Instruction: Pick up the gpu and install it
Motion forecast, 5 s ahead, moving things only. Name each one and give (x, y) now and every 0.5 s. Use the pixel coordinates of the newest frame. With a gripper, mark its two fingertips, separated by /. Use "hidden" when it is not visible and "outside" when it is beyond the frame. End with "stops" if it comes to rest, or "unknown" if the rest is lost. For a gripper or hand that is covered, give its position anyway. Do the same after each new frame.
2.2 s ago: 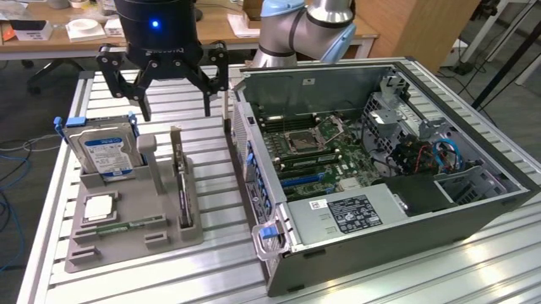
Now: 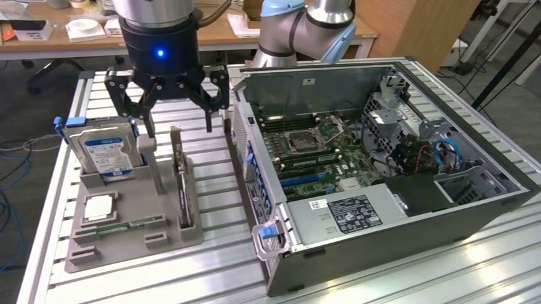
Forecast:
gripper: (207, 130)/(155, 135) (207, 133)/(156, 137) (207, 134)/(156, 139) (207, 135)/(156, 139) (192, 139)/(173, 141) stops

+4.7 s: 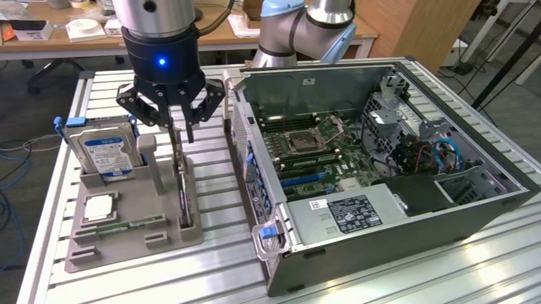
gripper: (190, 140)/(176, 142) (191, 142)/(176, 143) (190, 142)/(176, 144) (186, 143)/(181, 143) (186, 143)/(182, 143) (194, 142)/(173, 144) (197, 141)/(169, 144) (199, 144)/(169, 147) (198, 148)/(169, 151) (194, 152)/(165, 155) (191, 157)/(163, 160)

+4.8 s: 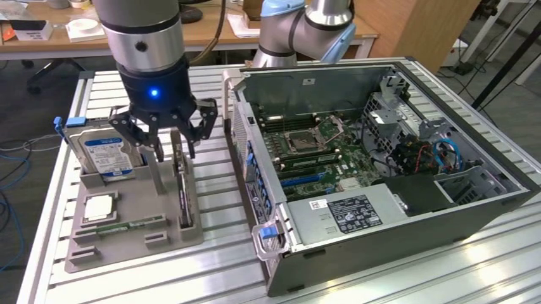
gripper: (192, 155)/(163, 158) (192, 159)/(164, 162) (192, 162)/(165, 166) (193, 165)/(165, 168) (193, 168)/(166, 172) (194, 171)/(167, 174) (194, 172)/(167, 175) (194, 175)/(168, 178) (195, 178)/(168, 181) (194, 182)/(169, 185) (195, 185)/(169, 189)

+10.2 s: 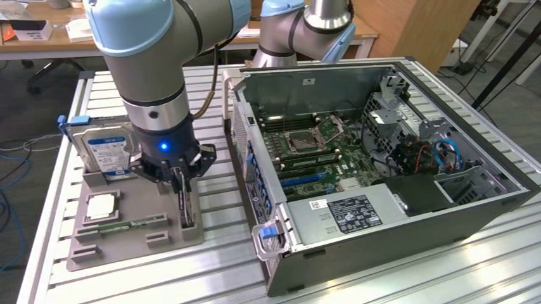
gripper: (188, 189)/(178, 191) (188, 189)/(178, 191) (188, 189)/(178, 191) (188, 189)/(178, 191) (188, 189)/(178, 190) (187, 187)/(178, 189) (187, 185)/(177, 186) (186, 183)/(177, 184) stops

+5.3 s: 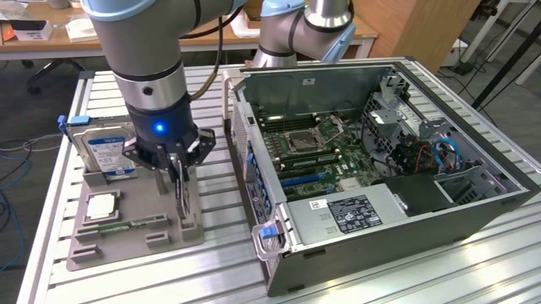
graphics card: (181, 175) (180, 173) (179, 171) (178, 168) (177, 165) (176, 162) (175, 159) (174, 155) (173, 151) (171, 146) (170, 142)
gripper: (186, 178)/(176, 180) (185, 177)/(175, 179) (185, 175)/(175, 176) (184, 172)/(174, 173) (183, 169)/(173, 170) (183, 166)/(172, 167) (182, 162)/(171, 163) (181, 159)/(170, 160) (180, 155)/(168, 156) (178, 150)/(167, 152) (177, 146)/(166, 147)

